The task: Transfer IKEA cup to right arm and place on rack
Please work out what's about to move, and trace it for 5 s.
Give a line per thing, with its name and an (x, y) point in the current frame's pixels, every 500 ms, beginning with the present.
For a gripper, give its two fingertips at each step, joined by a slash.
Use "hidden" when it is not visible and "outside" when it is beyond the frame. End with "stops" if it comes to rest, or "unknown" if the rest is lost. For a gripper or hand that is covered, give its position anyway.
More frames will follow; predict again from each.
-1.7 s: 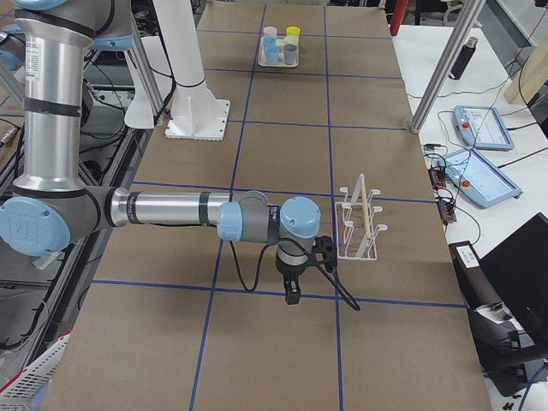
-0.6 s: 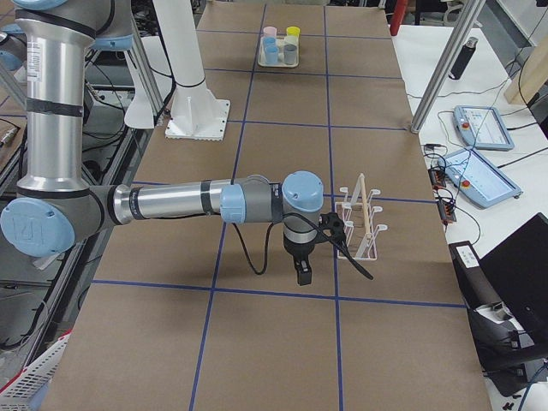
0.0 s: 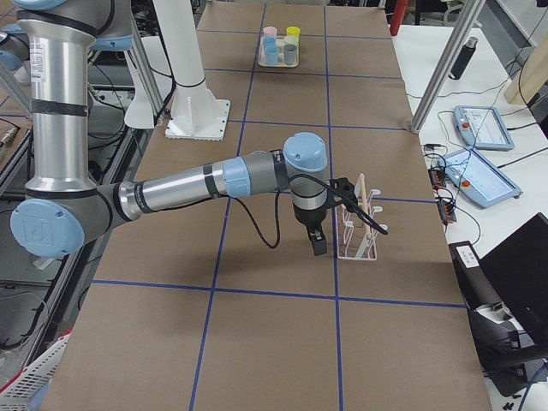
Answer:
robot's left gripper: outside outside outside (301, 7)/(297, 13) (298, 15)/(295, 22) (296, 20)/(293, 26) (295, 25)/(293, 29) stops
robot's right gripper: (309, 226)/(318, 253) (307, 216)/(319, 243) (299, 196)/(308, 222) (290, 181)/(295, 204) (284, 172)/(289, 194) (284, 171)/(289, 193) (284, 171)/(289, 193) (284, 172)/(289, 193) (284, 172)/(289, 194) (285, 172)/(290, 193) (289, 167)/(295, 188)

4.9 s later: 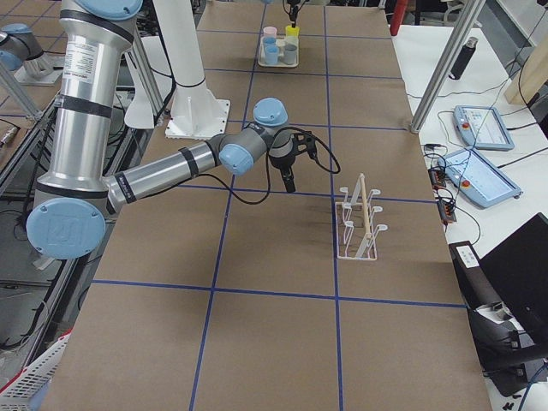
yellow cup: (292, 33) (304, 23) (316, 12) (326, 3) (322, 3) (317, 12) (311, 29) (308, 35) (304, 41) (300, 46) (299, 48)
robot's left gripper: (294, 26)/(294, 26) (302, 15)/(302, 15) outside outside outside (315, 4)/(315, 4) (309, 22)/(309, 22) (305, 30)/(305, 30) (302, 35)/(302, 35) (298, 40)/(298, 40) (296, 43)/(297, 43)
robot's right gripper: (288, 168)/(293, 189) (302, 155)/(310, 175) (318, 135)/(330, 154) (330, 115)/(346, 131) (328, 105)/(345, 117) (310, 85)/(328, 95) (298, 69)/(315, 77) (292, 62)/(309, 67) (291, 60)/(308, 65) stops

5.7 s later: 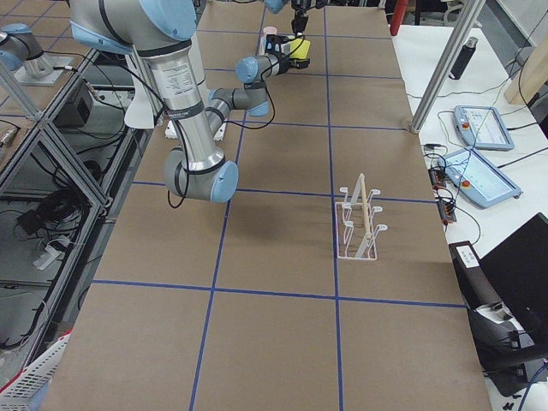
yellow cup: (299, 50) (298, 50) (298, 50) (300, 50) (306, 52) (325, 71) (343, 90) (361, 119) (379, 150) (391, 174) (396, 191)
robot's left gripper: (297, 44)/(297, 44) (297, 45)/(297, 45) (298, 44)/(298, 44) (298, 42)/(302, 40) (307, 31)/(314, 27) (317, 20)/(322, 18) (319, 0)/(319, 4) outside stops
robot's right gripper: (292, 58)/(309, 61) (293, 57)/(308, 60) (294, 56)/(306, 58) (294, 56)/(306, 59) (299, 57)/(311, 59) (317, 68)/(329, 71) (334, 93)/(348, 93) (350, 130)/(368, 126) (373, 167)/(394, 159) (390, 197)/(411, 187) (395, 204)/(414, 193)

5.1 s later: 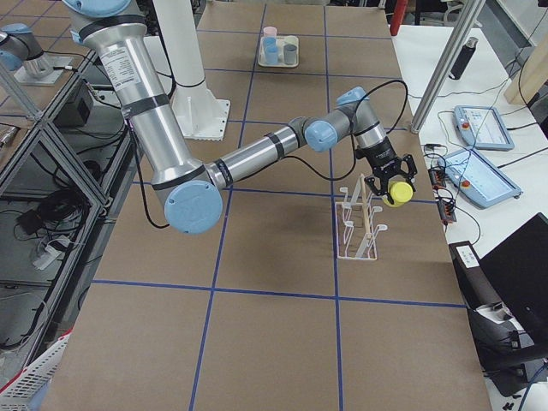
yellow cup: (397, 193) (390, 198) (387, 201) (384, 204) (381, 207) (379, 211) (377, 214) stops
robot's right gripper: (394, 203)/(413, 192) (386, 206)/(404, 196) (381, 210)/(399, 200) (379, 214)/(396, 204) (377, 216)/(394, 206) (376, 216)/(393, 206) (375, 214)/(393, 204) (376, 211)/(395, 200) (381, 191)/(404, 179) (364, 159)/(392, 155) (347, 117)/(368, 126)

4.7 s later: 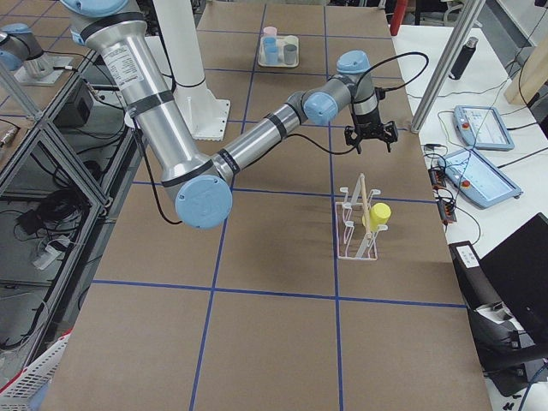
white cup: (291, 44) (291, 44) (291, 44) (291, 44) (291, 44) (291, 44) (291, 44) (291, 43) (292, 41) (298, 32) (309, 17)
robot's left gripper: outside outside/(299, 3) (296, 14)/(295, 21) (297, 25)/(296, 33) (299, 30)/(297, 37) (297, 31)/(295, 37) (293, 35)/(292, 39) (293, 37)/(292, 39) (292, 37)/(292, 38) (297, 25)/(297, 25) (310, 7)/(310, 7)
robot's right gripper: (358, 145)/(385, 146) (339, 110)/(358, 122) (326, 112)/(340, 126) (325, 111)/(340, 126) (325, 111)/(340, 125) (325, 112)/(340, 126) (324, 112)/(339, 126) (324, 113)/(339, 127) (323, 113)/(338, 127) (326, 110)/(341, 123) (336, 106)/(353, 118)

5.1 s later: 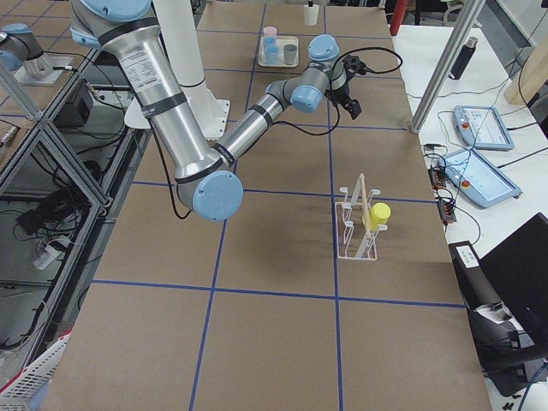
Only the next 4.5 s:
white cup: (311, 15) (316, 12) (321, 10) (321, 16) (318, 24) (314, 31) (309, 37) (306, 42) stops
robot's left gripper: (312, 6)/(312, 6) outside (321, 3)/(321, 3) (317, 11)/(317, 11) (316, 18)/(316, 18) (310, 29)/(310, 28) (306, 35)/(306, 35) stops
robot's right gripper: (338, 106)/(355, 117) (336, 98)/(354, 107) (326, 85)/(344, 92) (310, 72)/(328, 76) (297, 62)/(315, 65) (295, 57)/(313, 60) (295, 55)/(313, 57) (295, 53)/(313, 56) stops

